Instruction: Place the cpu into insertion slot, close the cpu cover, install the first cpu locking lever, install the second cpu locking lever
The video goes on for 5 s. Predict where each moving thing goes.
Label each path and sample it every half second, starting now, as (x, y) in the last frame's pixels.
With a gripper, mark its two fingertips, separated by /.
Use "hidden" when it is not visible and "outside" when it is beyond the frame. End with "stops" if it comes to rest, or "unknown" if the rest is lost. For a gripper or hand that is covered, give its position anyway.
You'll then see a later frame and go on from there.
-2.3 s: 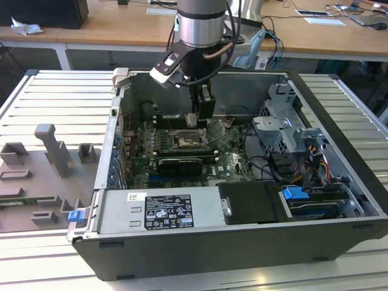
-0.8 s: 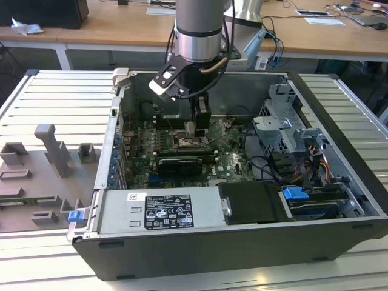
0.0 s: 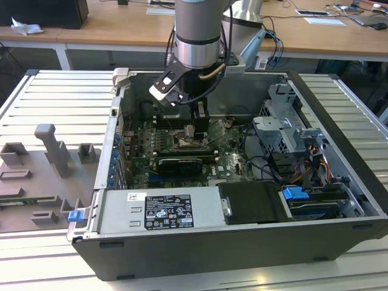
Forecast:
square silver CPU: (193, 132) (192, 133) (192, 134) (191, 135) (189, 136) stops
gripper: (199, 140)/(196, 127) (198, 141)/(195, 129) (197, 141)/(195, 129) (195, 142)/(192, 130) (192, 143)/(190, 131) (192, 144)/(190, 132) stops

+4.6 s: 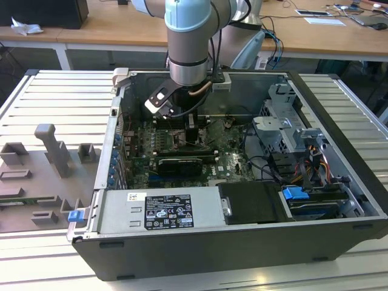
gripper: (191, 147)/(189, 135) (191, 145)/(189, 132) (191, 141)/(190, 135) (190, 138)/(190, 138) (190, 137)/(190, 137) (191, 137)/(191, 137) (191, 135)/(191, 135) (195, 135)/(195, 135) (196, 134)/(196, 134) (199, 134)/(199, 134) (200, 133)/(200, 133)

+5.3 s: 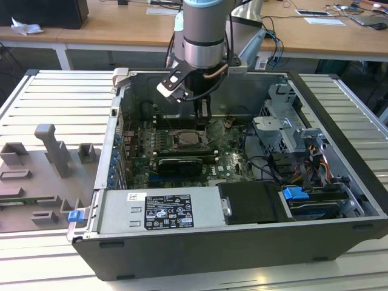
gripper: (201, 130)/(201, 130) (202, 126)/(202, 126) (211, 126)/(211, 126) (220, 124)/(220, 124) (225, 124)/(225, 124) (228, 125)/(228, 124) (231, 125)/(231, 125) (232, 127)/(232, 127) (231, 128)/(231, 128) (228, 128)/(228, 128) (223, 128)/(223, 128)

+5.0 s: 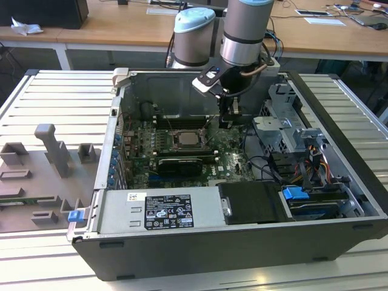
metal CPU socket cover: (211, 129) (210, 129) (208, 128) (206, 128) (201, 128) (197, 129) (194, 132) (192, 135) (190, 138) stops
gripper: (223, 128)/(223, 128) (221, 128)/(221, 128) (219, 128)/(219, 128) (216, 128)/(216, 128) (210, 129)/(210, 128) (204, 129)/(204, 129) (199, 133)/(199, 132) (195, 134)/(195, 134) (192, 135)/(192, 135) stops

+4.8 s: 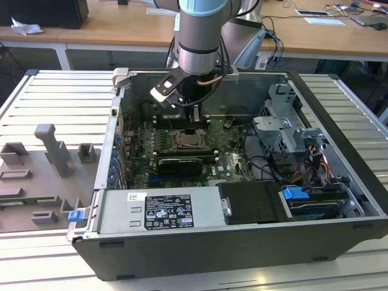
gripper: (190, 135)/(190, 135) (189, 135)/(189, 135) (189, 134)/(189, 134) (189, 133)/(189, 132) (190, 125)/(190, 125) (191, 121)/(191, 121) stops

